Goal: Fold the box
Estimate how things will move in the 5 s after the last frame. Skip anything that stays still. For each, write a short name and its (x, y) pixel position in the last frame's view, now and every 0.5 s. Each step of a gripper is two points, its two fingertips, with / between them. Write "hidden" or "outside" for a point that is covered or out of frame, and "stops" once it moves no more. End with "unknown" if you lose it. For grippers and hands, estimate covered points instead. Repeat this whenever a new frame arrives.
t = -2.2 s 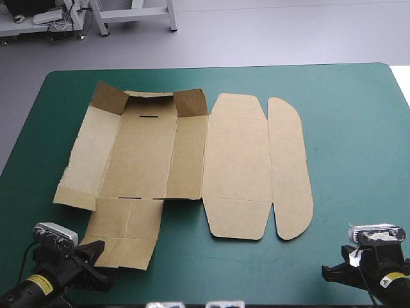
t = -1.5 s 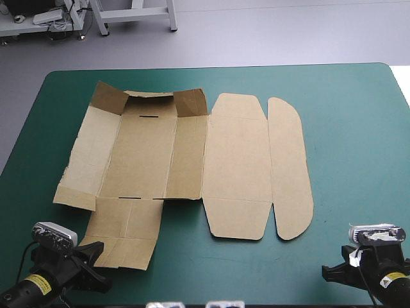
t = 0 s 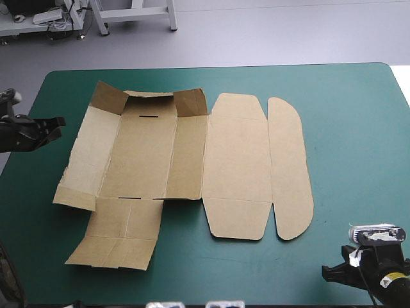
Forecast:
brown cardboard box: (186, 169) (186, 169) (186, 169) (186, 169) (187, 169) (189, 169) (193, 171) (223, 192) (245, 211) (250, 207) (242, 207)
left gripper: (63, 122)/(60, 133) (46, 145)/(41, 160) (62, 167)/(47, 177) (80, 165)/(61, 174) (107, 166)/(84, 171) (102, 163)/(93, 166) (117, 144)/(111, 148) (168, 141)/(164, 142) (208, 146)/(205, 139) (222, 124)/(221, 117) (219, 129)/(217, 121)

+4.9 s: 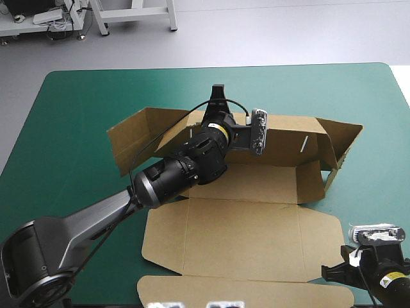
brown cardboard box: (242, 207) (242, 210) (242, 213) (243, 214) (243, 213) (243, 213) (243, 213) (242, 214) (240, 214) stops
left gripper: (219, 127)/(218, 119) (217, 134)/(215, 126) (214, 140)/(213, 132) (214, 141)/(213, 134) (217, 139)/(217, 132) stops
right gripper: (324, 272)/(343, 252) (324, 271)/(342, 251) (323, 271)/(342, 250) (330, 255)/(349, 230) (338, 204)/(357, 184) (333, 121)/(349, 114) (316, 98)/(329, 108) (309, 126)/(322, 135) (306, 149)/(318, 152) (304, 175)/(315, 167) (301, 185)/(306, 170)

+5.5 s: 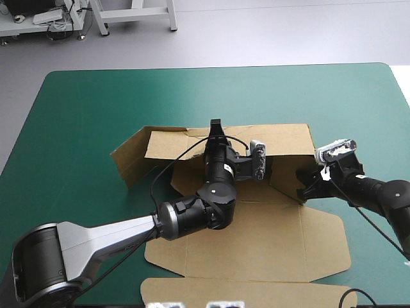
brown cardboard box: (238, 215) (239, 214) (239, 214) (239, 214) (239, 214) (240, 213) (241, 213) (240, 213) (234, 214) stops
left gripper: (217, 139)/(217, 132) (218, 139)/(217, 132) (218, 143)/(217, 132) (219, 156)/(218, 132) (222, 163)/(221, 136) (233, 173)/(230, 148) (230, 170)/(218, 150) (199, 137)/(173, 125) (151, 129)/(133, 123) (103, 120)/(94, 121) (93, 128)/(86, 131)
right gripper: (299, 194)/(298, 173) (297, 182)/(301, 162) (298, 182)/(302, 162) (298, 182)/(302, 162) (298, 182)/(302, 162) (299, 181)/(303, 162) (299, 180)/(304, 162) (298, 177)/(303, 162) (292, 169)/(300, 163) (287, 161)/(296, 163) (265, 149)/(280, 152)

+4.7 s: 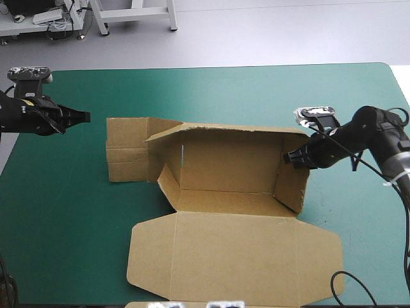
brown cardboard box: (227, 215) (232, 215) (229, 214) (229, 214) (229, 214) (229, 214) (232, 217) (232, 212) (224, 184) (217, 164) (212, 159)
left gripper: (88, 117)/(82, 121) (93, 129)/(87, 132) (94, 131)/(88, 134) (95, 131)/(89, 134) (97, 131)/(90, 134) (97, 131)/(91, 134) (97, 132)/(91, 135) (82, 128)/(76, 131) (64, 116)/(58, 123) (70, 104)/(64, 114) (64, 95)/(62, 101)
right gripper: (285, 158)/(295, 163) (263, 147)/(279, 151) (266, 132)/(283, 138) (275, 119)/(296, 124) (277, 132)/(297, 139) (266, 145)/(281, 154) (258, 149)/(272, 160) (258, 139)/(273, 150) (280, 118)/(294, 122) (295, 103)/(309, 106) (294, 97)/(308, 101)

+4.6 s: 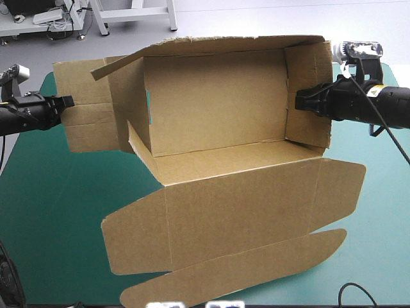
brown cardboard box: (217, 162) (210, 159) (203, 148) (199, 139) (214, 136) (219, 140) (220, 145) (225, 147) (223, 148) (217, 151) (213, 155)
left gripper: (72, 101)/(67, 112) (62, 93)/(60, 98) (51, 96)/(50, 101) (49, 97)/(49, 101) (96, 82)/(96, 86) (128, 78)/(128, 82) (139, 87)/(139, 91) (150, 93)/(150, 97) (154, 95)/(154, 99) (152, 98)/(152, 102) (156, 100)/(156, 105)
right gripper: (296, 101)/(310, 104) (293, 96)/(308, 100) (298, 86)/(312, 89) (301, 77)/(315, 80) (298, 74)/(311, 77) (286, 75)/(299, 78) (278, 78)/(291, 81) (274, 78)/(287, 81) (274, 77)/(286, 80) (265, 79)/(278, 83) (260, 82)/(272, 87)

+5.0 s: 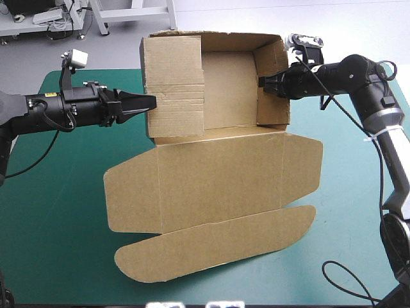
brown cardboard box: (213, 155) (198, 170) (193, 180) (191, 191) (198, 200) (208, 205) (219, 209) (223, 211) stops
left gripper: (156, 100)/(156, 105) (144, 118)/(143, 123) (139, 128)/(133, 133) (140, 137)/(129, 142) (157, 141)/(143, 146) (168, 145)/(154, 149) (179, 149)/(166, 152) (184, 152)/(169, 153) (187, 154)/(166, 153) (186, 150)/(161, 147) (146, 135)/(128, 118)
right gripper: (259, 82)/(272, 87) (234, 96)/(250, 99) (225, 107)/(243, 110) (220, 120)/(241, 123) (230, 134)/(252, 136) (241, 137)/(260, 141) (251, 141)/(268, 147) (254, 142)/(271, 149) (251, 140)/(269, 148) (249, 136)/(267, 144) (255, 114)/(276, 123)

